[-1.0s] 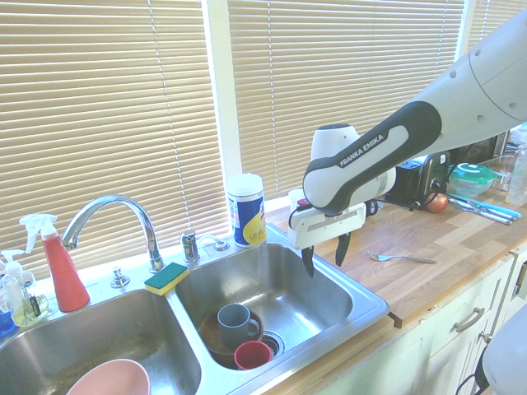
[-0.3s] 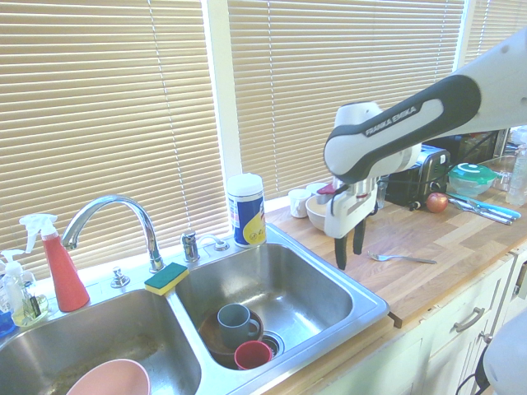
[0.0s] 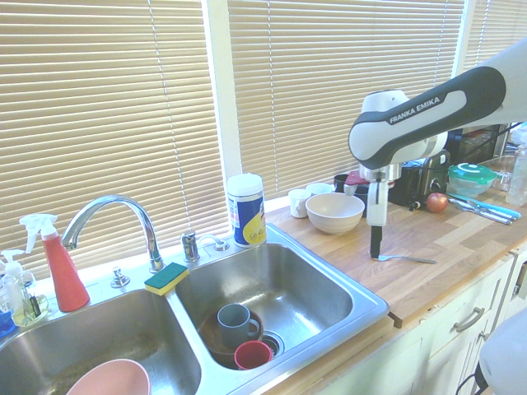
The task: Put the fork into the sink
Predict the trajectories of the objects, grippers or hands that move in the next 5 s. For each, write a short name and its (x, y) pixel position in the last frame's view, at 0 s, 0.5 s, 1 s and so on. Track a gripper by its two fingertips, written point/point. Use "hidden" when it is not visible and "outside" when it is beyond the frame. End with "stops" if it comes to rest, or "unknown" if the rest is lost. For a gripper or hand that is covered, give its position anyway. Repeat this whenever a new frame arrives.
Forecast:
silver metal fork: (400, 258) (400, 258) (400, 258) (400, 258) (398, 259) (395, 259) (370, 244) (344, 229) (285, 259) (256, 300) (269, 313)
robot gripper: (375, 258)/(377, 243) (391, 257)/(394, 242) (397, 266)/(400, 249) (402, 268)/(406, 252) (399, 264)/(402, 256) (397, 263)/(398, 259) (370, 248)/(372, 244) (343, 232)/(346, 229) (284, 261)/(288, 260) (255, 300)/(258, 299) (268, 313)/(271, 312)

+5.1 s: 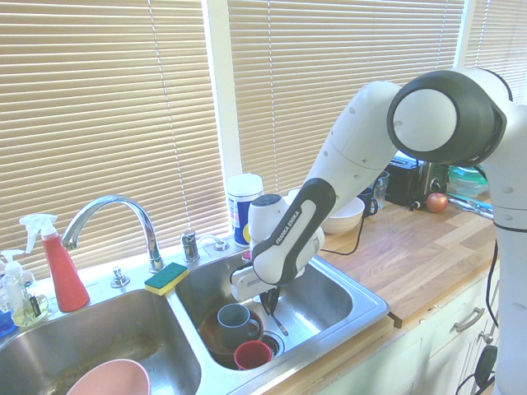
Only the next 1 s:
silver metal fork: (271, 314) (277, 329) (274, 337)
robot gripper: (269, 315)/(273, 314) (275, 330)/(278, 328) (273, 331)/(281, 327)

